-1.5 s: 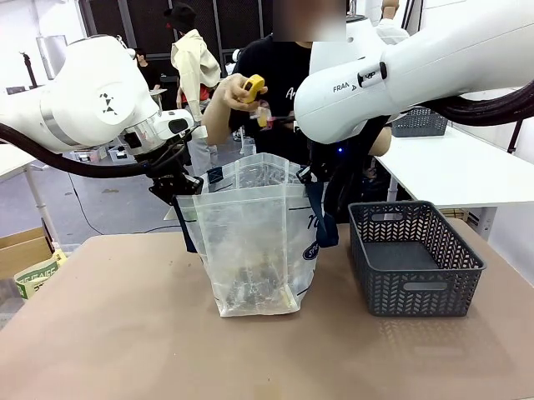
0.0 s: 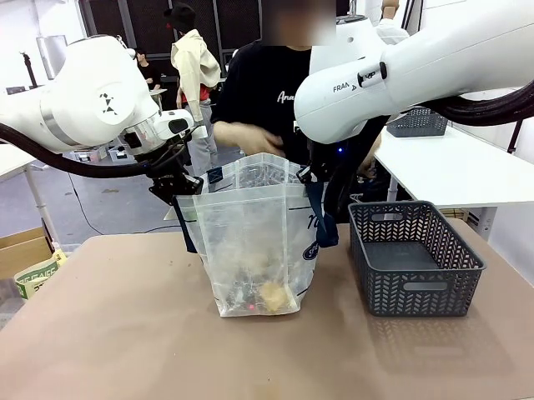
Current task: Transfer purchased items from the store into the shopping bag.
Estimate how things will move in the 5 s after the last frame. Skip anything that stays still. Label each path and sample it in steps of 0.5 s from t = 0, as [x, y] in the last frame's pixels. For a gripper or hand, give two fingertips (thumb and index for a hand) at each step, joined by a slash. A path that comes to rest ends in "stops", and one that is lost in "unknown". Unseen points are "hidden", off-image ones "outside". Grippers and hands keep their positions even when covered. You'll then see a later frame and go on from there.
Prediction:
dark gray plastic basket: [415, 258] [415, 258] [415, 258] [415, 258] [414, 256] [409, 243] [425, 212] [442, 180] [458, 148] [464, 151] [471, 153]
hand on the left: [281, 142]/[284, 155] outside outside outside outside outside outside outside [436, 148]/[445, 154] [420, 160]/[426, 168] [404, 173]/[406, 181]
hand on the right: [372, 173]/[363, 178] [374, 192]/[371, 198] [375, 212]/[380, 219] [373, 209]/[380, 217] [372, 193]/[378, 205] [386, 191]/[386, 205] [395, 173]/[397, 183] [404, 154]/[408, 162] [413, 136]/[419, 140] outside outside
robot's left gripper: [195, 219]/[195, 219] [195, 219]/[195, 219] [195, 219]/[195, 219] [195, 219]/[195, 219] [195, 219]/[195, 219] [203, 217]/[203, 217] [218, 215]/[218, 215] [223, 214]/[222, 214] [237, 215]/[236, 215] [238, 217]/[238, 217] [232, 218]/[231, 219]
robot's right gripper: [324, 204]/[323, 204] [324, 204]/[323, 204] [324, 204]/[323, 204] [324, 204]/[323, 204] [324, 204]/[323, 204] [319, 204]/[319, 204] [310, 207]/[310, 207] [307, 206]/[307, 206] [291, 203]/[291, 203] stops

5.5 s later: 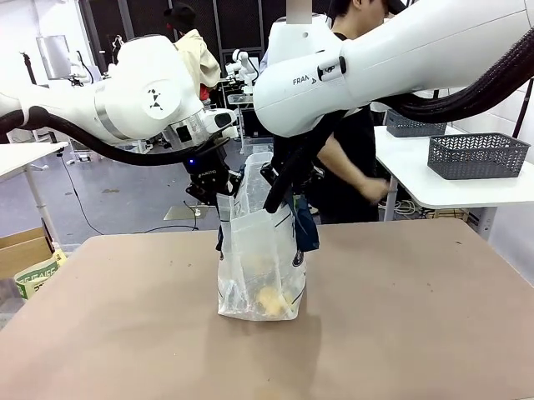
dark gray plastic basket: [416, 121] [416, 121] [416, 121] [416, 121] [416, 121] [418, 123] [426, 131] [445, 138] stops
hand on the left: [388, 185]/[387, 195] [367, 209]/[362, 218] [357, 223]/[350, 233] [361, 223]/[356, 233] [357, 223]/[351, 233] [351, 222]/[345, 232] [355, 222]/[349, 232] [354, 222]/[348, 232] [353, 222]/[347, 232] [351, 222]/[345, 232] [349, 222]/[343, 232]
hand on the right: outside outside outside outside [380, 122]/[384, 122] outside [410, 126]/[416, 130] [426, 127]/[433, 131] [428, 127]/[435, 132] outside outside
robot's left gripper: [233, 217]/[232, 217] [241, 215]/[240, 215] [246, 216]/[245, 216] [251, 216]/[245, 217] [266, 208]/[244, 214] [275, 202]/[244, 213] [276, 198]/[244, 210] [278, 194]/[247, 206] [284, 205]/[253, 216] [281, 217]/[253, 223] [274, 218]/[260, 220]

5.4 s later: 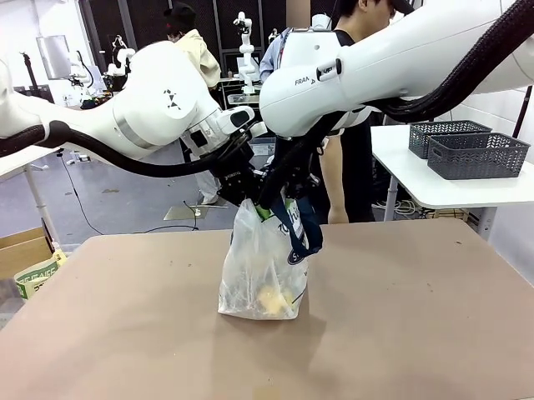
translucent shopping bag with blue handles: [267, 247] [266, 244] [266, 242] [266, 242] [266, 242] [266, 241] [262, 237] [259, 233] [244, 221] [220, 204] [190, 184]
yellow tape measure: [270, 301] [270, 301] [270, 301] [270, 301] [270, 301] [270, 300] [266, 295] [263, 290] [248, 274] [225, 251] [200, 228]
hand on the left: [348, 223]/[341, 233] outside outside outside outside outside outside [306, 208]/[310, 221] [306, 210]/[311, 222] [307, 214]/[311, 223] [307, 215]/[312, 223]
robot's left gripper: [268, 218]/[265, 218] [265, 218]/[264, 218] [263, 218]/[263, 218] [263, 218]/[262, 218] [264, 218]/[263, 218] [264, 218]/[263, 218] [264, 218]/[263, 218] [256, 211]/[255, 211] [233, 186]/[232, 186] [217, 164]/[217, 164] [186, 145]/[186, 145]
robot's right gripper: [284, 209]/[284, 209] [291, 201]/[280, 197] [314, 189]/[286, 175] [334, 166]/[299, 150] [363, 157]/[335, 157] [358, 157]/[339, 159] stops

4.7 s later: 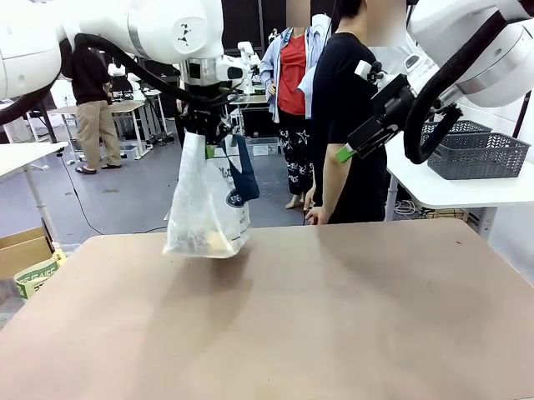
translucent shopping bag with blue handles: [210, 198] [176, 174] [115, 176] [84, 202] [64, 220] [75, 247] stops
yellow tape measure: [216, 242] [189, 219] [128, 220] [102, 246] [83, 266] [94, 294] stops
small clear and red item: hidden hidden hidden hidden [58, 273] [71, 302] stops
robot's left gripper: [208, 156]/[207, 156] [165, 132]/[164, 132] [105, 132]/[104, 132] [67, 159]/[66, 159] [49, 181]/[48, 181] [55, 217]/[54, 217] [56, 213]/[54, 213] [82, 204]/[68, 200] [92, 186]/[60, 178] [129, 171]/[99, 167] [150, 174]/[138, 171]

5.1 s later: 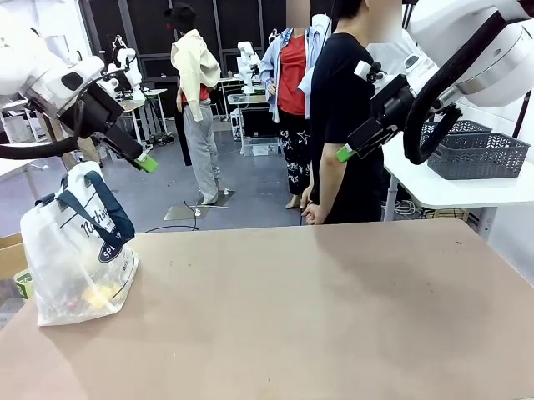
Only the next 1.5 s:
hand on the left: [302, 213]/[308, 223] [301, 212]/[307, 221] [299, 208]/[304, 217] [298, 202]/[303, 210]
hand on the right: [306, 202]/[300, 208] [305, 200]/[299, 207] [303, 197]/[298, 203] [302, 191]/[296, 197]
robot's left gripper: [153, 171]/[144, 168] [160, 155]/[156, 154] stops

